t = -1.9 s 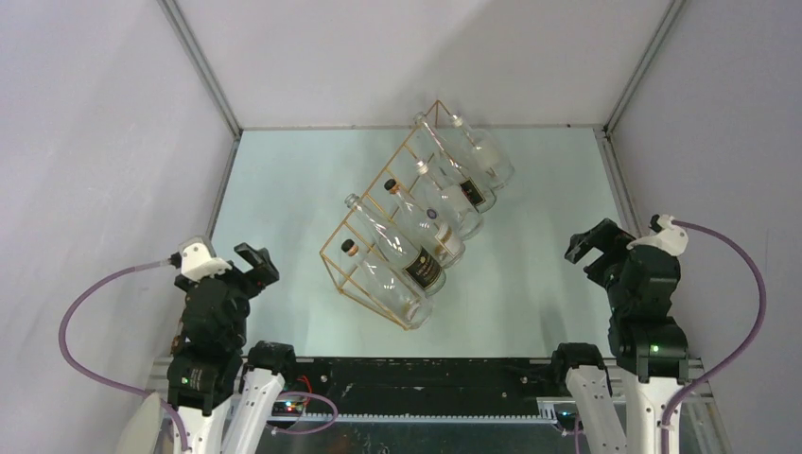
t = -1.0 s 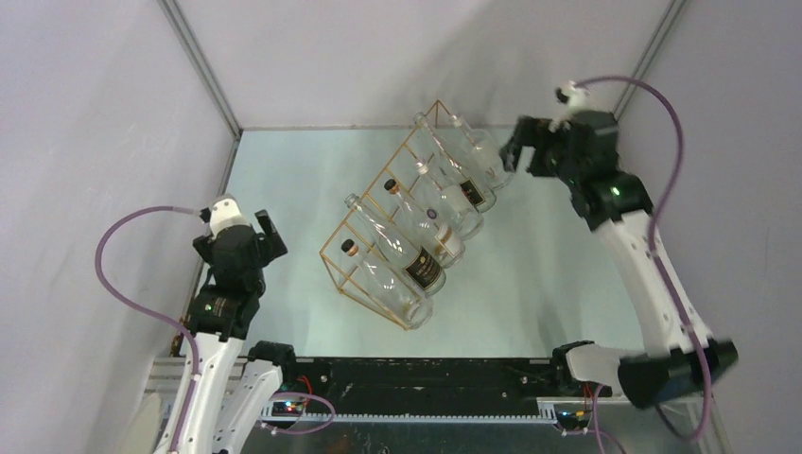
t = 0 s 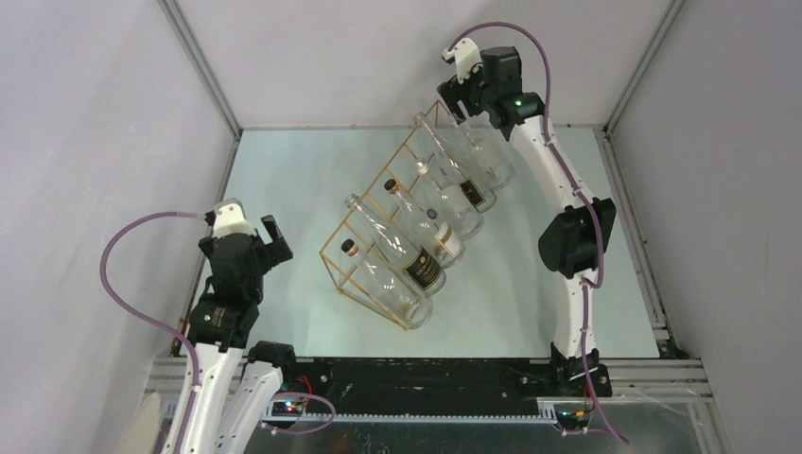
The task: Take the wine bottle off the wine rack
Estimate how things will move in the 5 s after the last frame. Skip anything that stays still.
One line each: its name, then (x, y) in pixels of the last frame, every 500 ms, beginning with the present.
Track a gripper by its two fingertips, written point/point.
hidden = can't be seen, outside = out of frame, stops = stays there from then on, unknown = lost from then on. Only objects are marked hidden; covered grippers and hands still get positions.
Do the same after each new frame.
clear round bottle with pale cap: (484, 154) (484, 154) (483, 155) (481, 155) (481, 155) (486, 157) (499, 158) (521, 168) (551, 184) (577, 237) (602, 257)
robot's right gripper: (451, 106)/(476, 86) (445, 119)/(465, 100) (446, 123)/(462, 108) (447, 126)/(459, 114) (449, 124)/(458, 116) (455, 123)/(464, 116) (485, 122)/(496, 118) (519, 132)/(532, 130) (560, 141)/(575, 141) (596, 195)/(611, 199) (627, 223)/(640, 231)

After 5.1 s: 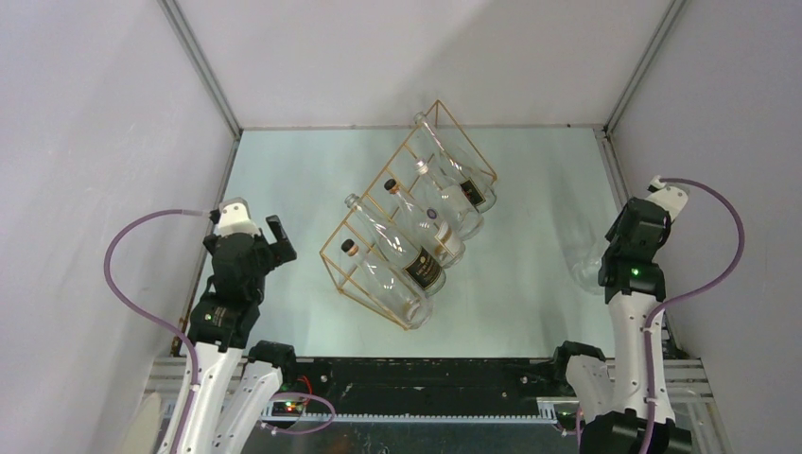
robot's right gripper: (628, 223)/(642, 231) (631, 228)/(645, 237) (632, 208)/(668, 233) (634, 160)/(682, 182) (511, 151)/(556, 143) (442, 145)/(473, 127) (425, 146)/(449, 130) (421, 136)/(440, 121) (419, 138)/(436, 125) (424, 135)/(432, 127) (427, 133)/(436, 126)

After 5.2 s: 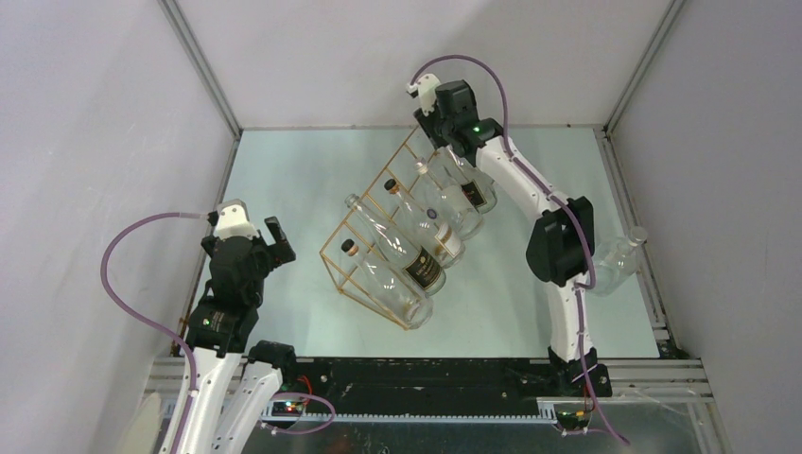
tall bottle with small black label: (461, 168) (471, 167) (495, 171) (517, 183) (547, 196) (578, 208) (586, 207) (603, 201) (614, 203) (615, 209) (615, 210)
robot's right gripper: (431, 132)/(440, 125) (455, 130)/(465, 125) (492, 132)/(503, 129) (514, 143)/(527, 141) (560, 157)/(574, 157) (599, 167)/(613, 171) (609, 166)/(622, 172) (617, 163)/(631, 167) (638, 168)/(651, 174) (636, 175)/(648, 181) (629, 172)/(650, 182)

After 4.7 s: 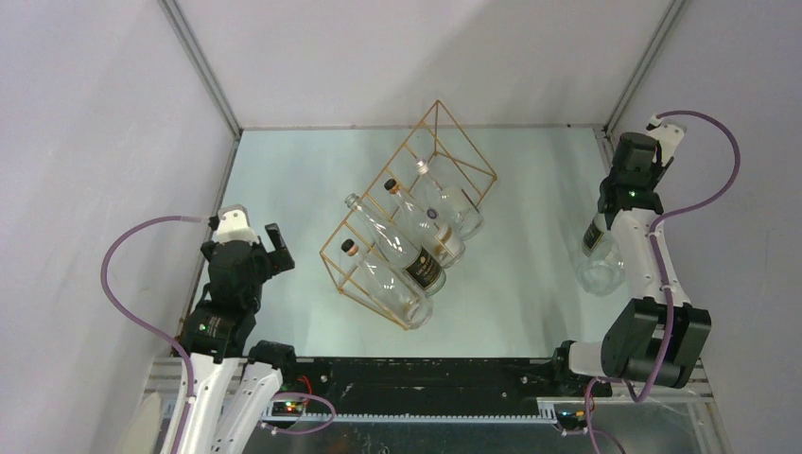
robot's left gripper: (242, 253)/(282, 242) (239, 254)/(279, 241) (238, 254)/(278, 241) (236, 253)/(276, 241) (234, 253)/(276, 241) (239, 254)/(279, 242) (252, 253)/(289, 240) (296, 240)/(328, 231) (329, 258)/(361, 248) (318, 269)/(345, 255) (324, 264)/(347, 248)
robot's right gripper: (635, 174)/(647, 181) (625, 171)/(651, 183) (627, 160)/(664, 178) (642, 148)/(687, 169) (580, 166)/(627, 168) (504, 208)/(541, 199) (458, 238)/(488, 223) (458, 238)/(490, 226) (471, 239)/(504, 228) (472, 245)/(505, 235) (474, 249)/(507, 239)

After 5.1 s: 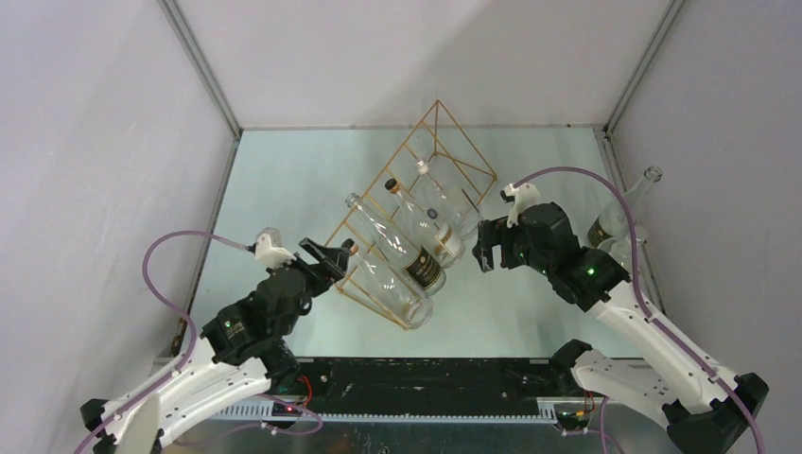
clear bottle with black cap: (390, 287) (390, 287) (389, 286) (383, 281) (373, 273) (363, 263) (358, 257) stops
gold wire wine rack: (409, 216) (409, 216) (408, 216) (405, 211) (402, 206) (399, 199) stops
tall bottle with black and gold label: (399, 248) (399, 248) (398, 248) (393, 243) (386, 236) (379, 227) (375, 223) stops
black-capped bottle with white label: (427, 227) (427, 227) (427, 227) (423, 223) (418, 218) (412, 212) stops
clear bottle with white cap: (450, 203) (450, 203) (450, 203) (446, 201) (443, 197) (439, 192) stops
robot's left gripper: (324, 264)/(347, 248) (329, 259)/(350, 242) (329, 257)/(348, 239) (322, 250)/(341, 231) (313, 241)/(332, 220) (304, 228)/(323, 206) (299, 214)/(318, 192) (277, 223)/(302, 205) (304, 223)/(334, 211) (308, 220)/(335, 209) (313, 214)/(337, 206)

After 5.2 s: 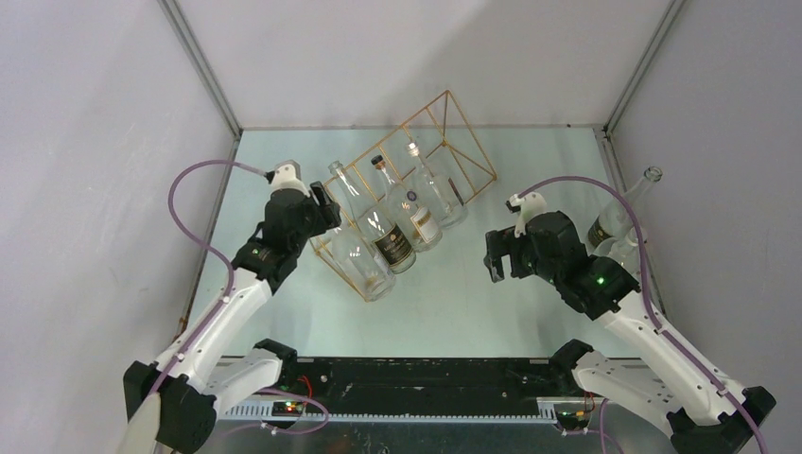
clear bottle with black cap: (357, 256) (357, 256) (361, 256) (362, 262) (369, 268) (384, 271) (426, 275) (480, 269) (528, 251) (557, 240) (563, 241)
robot's left gripper: (314, 212)/(337, 205) (323, 206)/(333, 203) (331, 205)/(342, 203) (334, 216)/(345, 214) (351, 220)/(363, 220) (386, 223)/(398, 226) (433, 240)/(444, 246) (497, 231)/(508, 237) (548, 205)/(558, 211) (579, 193)/(589, 199) (591, 199)/(601, 206)
robot's right gripper: (485, 259)/(519, 247) (487, 264)/(521, 251) (487, 263)/(522, 251) (487, 263)/(521, 250) (491, 259)/(526, 247) (518, 233)/(557, 222) (542, 226)/(585, 217) (586, 233)/(628, 222) (606, 249)/(647, 232) stops

